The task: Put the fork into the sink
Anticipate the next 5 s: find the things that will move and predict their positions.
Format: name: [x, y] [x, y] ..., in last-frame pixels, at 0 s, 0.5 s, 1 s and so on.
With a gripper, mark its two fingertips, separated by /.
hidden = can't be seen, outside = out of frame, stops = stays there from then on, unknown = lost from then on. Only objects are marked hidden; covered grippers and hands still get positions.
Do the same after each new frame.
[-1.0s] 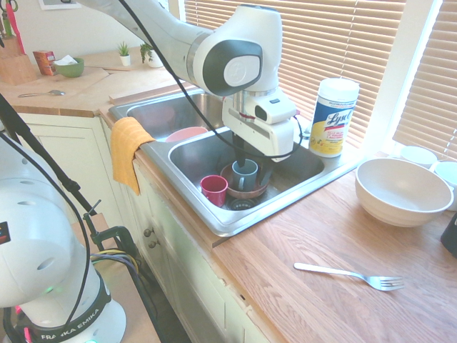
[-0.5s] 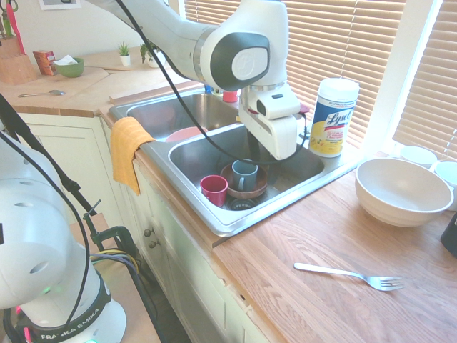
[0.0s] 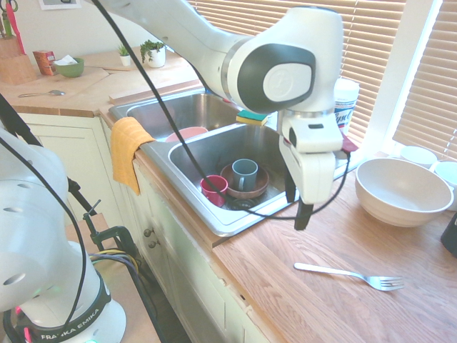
silver fork: [350, 275] [350, 275] [350, 275] [350, 275] [350, 275] [353, 273] [361, 266] [338, 181] [277, 149] [259, 171] hidden
gripper: [303, 231]/[294, 205] [328, 275]/[319, 241] [344, 282]/[332, 247] [350, 288]/[338, 252] [352, 284]/[344, 260] [352, 279]/[349, 270] [358, 271]/[357, 269] [368, 188]/[368, 188] [278, 136]/[278, 136] [262, 170]/[262, 170] [262, 196]/[262, 196]

